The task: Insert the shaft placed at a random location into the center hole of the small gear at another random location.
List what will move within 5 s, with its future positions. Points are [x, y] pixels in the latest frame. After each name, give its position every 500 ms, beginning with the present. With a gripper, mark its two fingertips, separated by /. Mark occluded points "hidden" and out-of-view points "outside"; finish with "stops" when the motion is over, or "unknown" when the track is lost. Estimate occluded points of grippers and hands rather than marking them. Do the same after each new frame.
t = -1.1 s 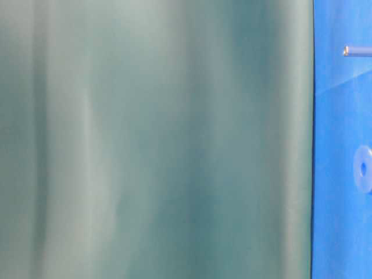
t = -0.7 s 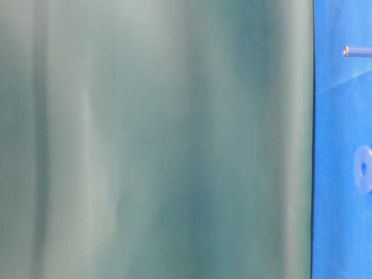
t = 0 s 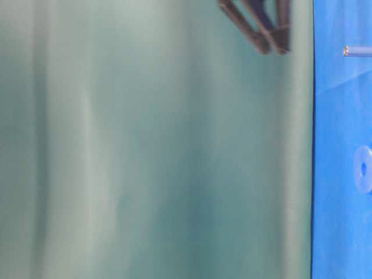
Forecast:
light blue cylindrical shaft: [364, 52] [364, 52] [364, 52] [364, 52] [327, 49] [324, 71] [329, 107] [335, 142] [340, 172] [336, 173] [316, 177]
black robot gripper: [284, 52]/[265, 52] [358, 65]/[335, 59] [357, 65]/[345, 63] [353, 65]/[348, 65] [308, 64]/[304, 63] [305, 85]/[301, 84] [310, 122]/[307, 121] [316, 159]/[313, 158] [321, 190]/[318, 189] [317, 192]/[313, 191] [296, 194]/[293, 193]

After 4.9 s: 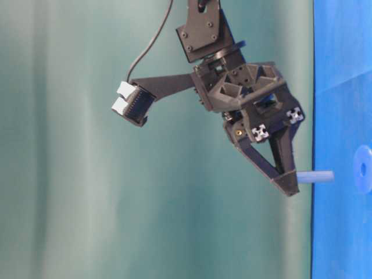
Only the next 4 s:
light blue cylindrical shaft: [313, 177] [336, 173] [347, 173] [317, 174] hidden hidden hidden hidden hidden
small translucent blue gear: [364, 169] [364, 169] [365, 169] [364, 169] [366, 171] [367, 173] [368, 174] stops
black robot gripper: [292, 194]/[289, 193] [316, 192]/[313, 192] [328, 194]/[324, 193] [298, 192]/[294, 192] [318, 192]/[314, 192] [339, 192]/[335, 191] [360, 192]/[356, 191] [364, 191]/[348, 184] [366, 190]/[342, 180]

